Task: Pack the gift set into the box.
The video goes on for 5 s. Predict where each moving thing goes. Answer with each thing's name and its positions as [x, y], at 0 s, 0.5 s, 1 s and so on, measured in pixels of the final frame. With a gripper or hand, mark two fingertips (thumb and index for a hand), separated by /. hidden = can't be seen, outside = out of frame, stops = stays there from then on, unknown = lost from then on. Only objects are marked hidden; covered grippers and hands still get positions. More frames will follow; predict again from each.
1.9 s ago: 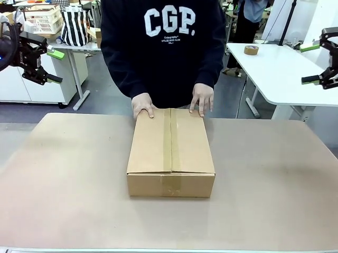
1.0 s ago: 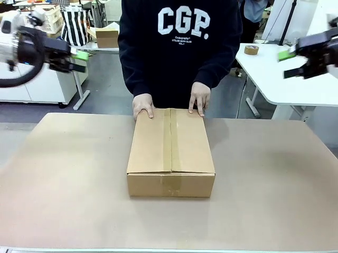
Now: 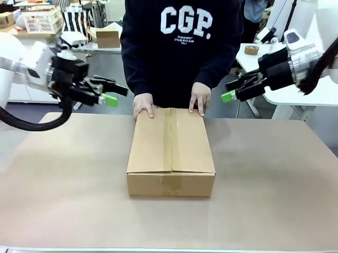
hand on the left: [152, 116]/[135, 120] [152, 116]/[135, 120] [151, 116]/[135, 120] [151, 116]/[135, 120] [151, 117]/[135, 120] [151, 117]/[135, 120] [153, 116]/[138, 119] [163, 113]/[153, 118] [174, 110]/[168, 117] [192, 106]/[187, 113] [209, 102]/[205, 109]
hand on the right: [191, 112]/[202, 115] [191, 112]/[202, 115] [191, 112]/[202, 115] [191, 112]/[201, 115] [191, 112]/[201, 115] [191, 112]/[202, 115] [193, 111]/[203, 114] [202, 104]/[210, 107] [212, 96]/[217, 101] [230, 75]/[234, 77] [248, 53]/[252, 53]
robot's left gripper: [117, 101]/[126, 90] [142, 144]/[150, 124] [147, 144]/[150, 125] [143, 144]/[147, 125] [147, 152]/[152, 133] [150, 153]/[155, 134] stops
robot's right gripper: [227, 89]/[222, 97] [208, 118]/[215, 132] [204, 120]/[210, 135] [187, 129]/[193, 144] stops

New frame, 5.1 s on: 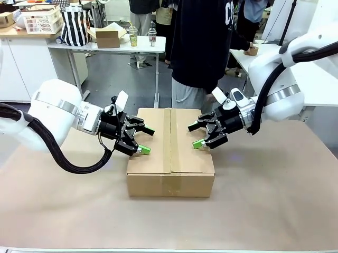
brown packing tape roll: [251, 50] [236, 53] [191, 55] [182, 64] [182, 78] [178, 83] [172, 84] [171, 92] [171, 95] [172, 97] [171, 99]
hand on the left: [213, 101]/[209, 108] [184, 85]/[185, 94] [184, 45]/[191, 56] [176, 52]/[177, 62] [183, 64]/[178, 78] [182, 70]/[178, 74] [172, 128]/[173, 136] [174, 182]/[172, 187] [174, 191]/[168, 198] [176, 186]/[168, 196] [189, 164]/[182, 181]
hand on the right: [251, 49]/[256, 48] [236, 46]/[239, 51] [198, 44]/[198, 53] [189, 51]/[192, 62] [182, 61]/[187, 71] [177, 64]/[184, 75] [170, 70]/[178, 79] [169, 79]/[178, 89] [169, 84]/[178, 93] [169, 87]/[178, 96] [170, 90]/[179, 99]

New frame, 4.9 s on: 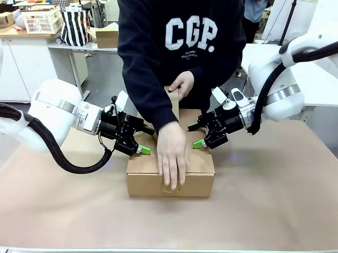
brown packing tape roll: [171, 99] [172, 99] [172, 96] [172, 92] [171, 93] [173, 96] [175, 103] [185, 106] [210, 109] [212, 109] [213, 108]
hand on the left: [189, 168]/[182, 184] [191, 149]/[180, 171] [186, 143]/[178, 160] [184, 135]/[178, 149] [184, 129]/[179, 142] [184, 124]/[179, 137] [183, 117]/[179, 130] [178, 108]/[177, 119] [166, 111]/[170, 118] [136, 114]/[134, 120] [120, 115]/[114, 121]
hand on the right: [170, 90]/[178, 99] [171, 91]/[180, 100] [171, 88]/[180, 97] [170, 85]/[179, 94] [169, 87]/[178, 95] [170, 93]/[178, 100] [171, 102]/[179, 107] [181, 102]/[189, 109] [208, 107]/[213, 112] stops

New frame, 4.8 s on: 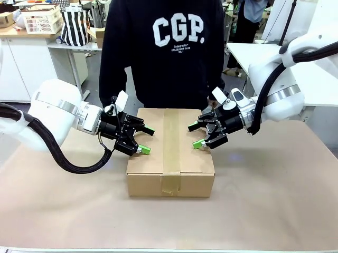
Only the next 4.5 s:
brown packing tape roll: [213, 108] hidden hidden hidden hidden hidden hidden [219, 113] stops
hand on the left: [118, 115]/[112, 121] [123, 116]/[117, 121] [127, 116]/[122, 121] [132, 116]/[127, 121] [136, 116]/[132, 121] stops
hand on the right: [211, 106]/[215, 112] outside outside outside outside outside [219, 114]/[224, 119] stops
robot's left gripper: [150, 152]/[155, 133] [150, 152]/[155, 133] [150, 151]/[155, 133] [149, 136]/[155, 124] [149, 136]/[155, 124] [148, 131]/[154, 123] [112, 118]/[110, 126] [95, 109]/[95, 123] [93, 105]/[96, 119] [94, 106]/[97, 120]
robot's right gripper: [188, 131]/[193, 146] [188, 131]/[193, 146] [188, 131]/[193, 145] [189, 129]/[191, 139] [189, 129]/[191, 139] [189, 128]/[190, 137] [194, 118]/[192, 119] [225, 109]/[229, 96] [274, 125]/[278, 102] [270, 137]/[274, 115]

